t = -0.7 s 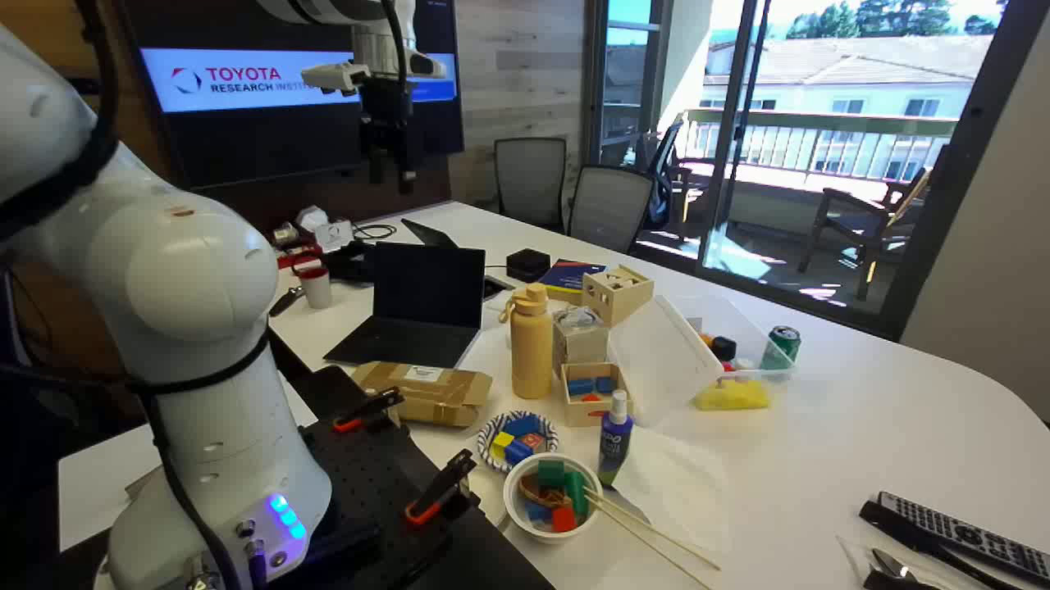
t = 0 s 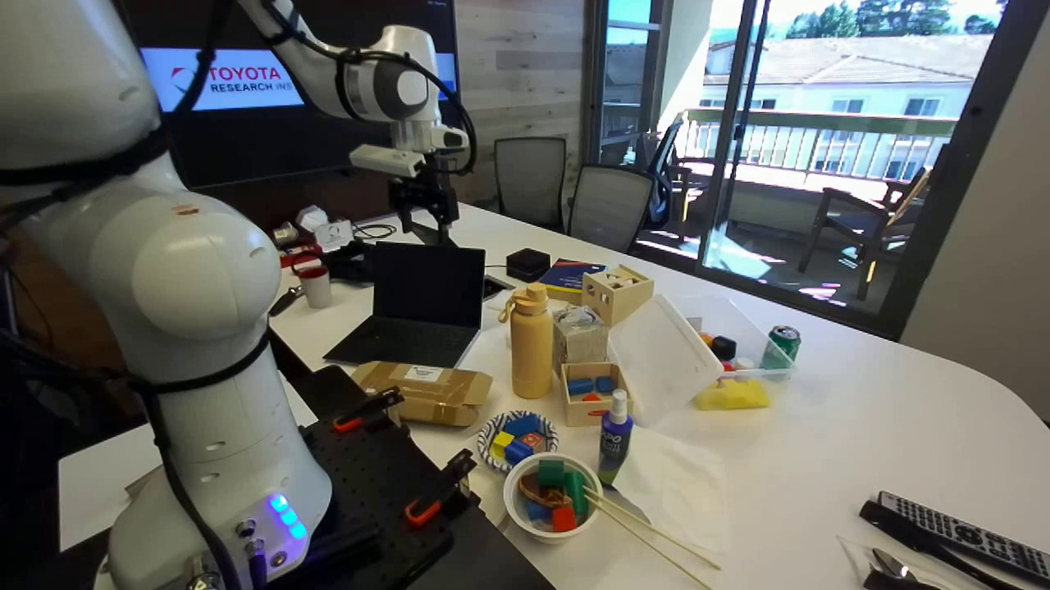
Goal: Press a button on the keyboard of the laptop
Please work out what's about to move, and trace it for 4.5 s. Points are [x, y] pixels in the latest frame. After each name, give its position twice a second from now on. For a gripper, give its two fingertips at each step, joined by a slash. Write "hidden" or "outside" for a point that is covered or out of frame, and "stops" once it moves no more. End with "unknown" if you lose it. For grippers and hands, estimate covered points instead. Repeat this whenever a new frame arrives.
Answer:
gripper: [444, 239]/[410, 230] [444, 284]/[411, 277] [427, 303]/[399, 297] [416, 315]/[406, 312] [404, 322]/[404, 322] [403, 329]/[402, 329] [405, 337]/[405, 337] [405, 337]/[405, 337] [407, 333]/[407, 333] [423, 312]/[411, 307]

